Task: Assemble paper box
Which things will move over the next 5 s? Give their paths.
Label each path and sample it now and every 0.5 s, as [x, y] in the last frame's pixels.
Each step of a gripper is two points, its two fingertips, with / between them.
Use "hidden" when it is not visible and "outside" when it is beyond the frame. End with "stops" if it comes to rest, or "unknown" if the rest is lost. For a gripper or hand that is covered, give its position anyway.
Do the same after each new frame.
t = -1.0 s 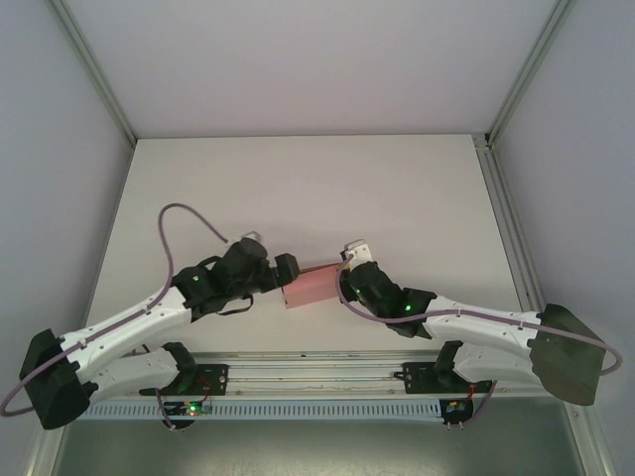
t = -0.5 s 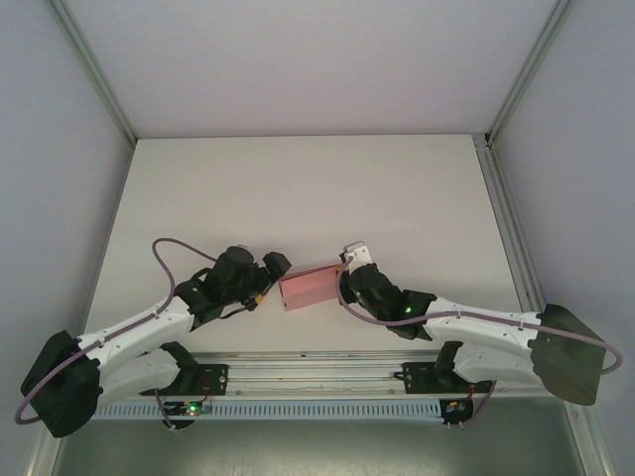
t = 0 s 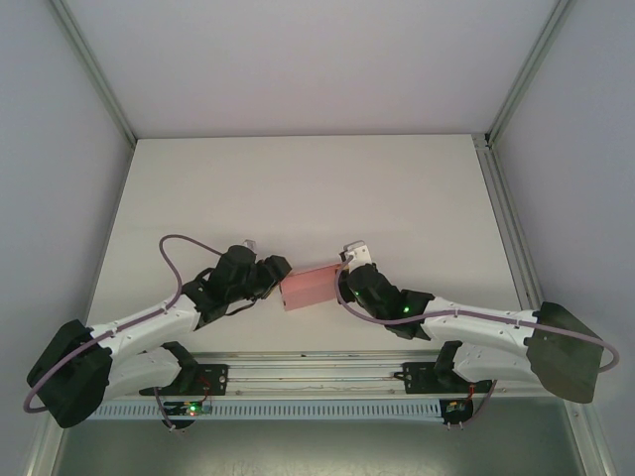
pink paper box: [311, 287] [314, 293] [317, 300] [315, 305] [312, 310] [304, 316] [302, 321] [295, 324] [292, 323] stops
robot's left gripper: [283, 278]/[292, 268] [285, 275]/[292, 270] [293, 280]/[300, 278] [291, 283]/[297, 281] [291, 284]/[297, 283] [282, 289]/[287, 289] [283, 290]/[289, 289] [276, 292]/[287, 290] [269, 296]/[285, 291] [258, 291]/[269, 284] [265, 291]/[266, 290]
robot's right gripper: [338, 268]/[338, 268] [329, 287]/[348, 277] [336, 280]/[357, 270] [344, 287]/[357, 282] [349, 287]/[365, 281] [326, 302]/[341, 290] [319, 314]/[331, 297] [303, 320]/[313, 302] stops

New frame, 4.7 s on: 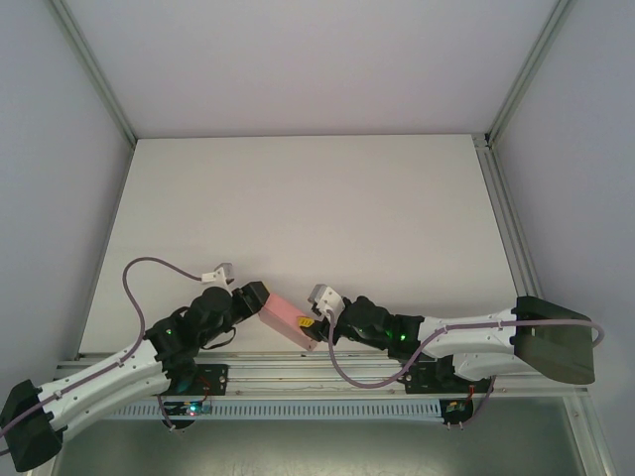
pink paper box: [289, 321] [289, 321] [289, 321] [290, 320] [294, 318] [293, 315] [299, 303] [305, 279] [310, 258] [311, 264] [311, 264]
robot's left gripper: [259, 294]/[269, 289] [265, 291]/[266, 290] [265, 293]/[268, 292] [267, 292]/[272, 290] [241, 293]/[274, 284] [220, 253]/[256, 240] [207, 251]/[241, 237] [198, 255]/[232, 239] [191, 256]/[225, 240] [170, 249]/[202, 231] [167, 236]/[201, 225]
robot's right gripper: [299, 319]/[308, 302] [299, 318]/[309, 301] [300, 318]/[309, 301] [300, 318]/[309, 301] [303, 310]/[317, 291] [275, 294]/[297, 263] [286, 320]/[298, 298] [302, 270]/[306, 255] [308, 277]/[307, 247] [337, 233]/[363, 205] [419, 218]/[456, 219]

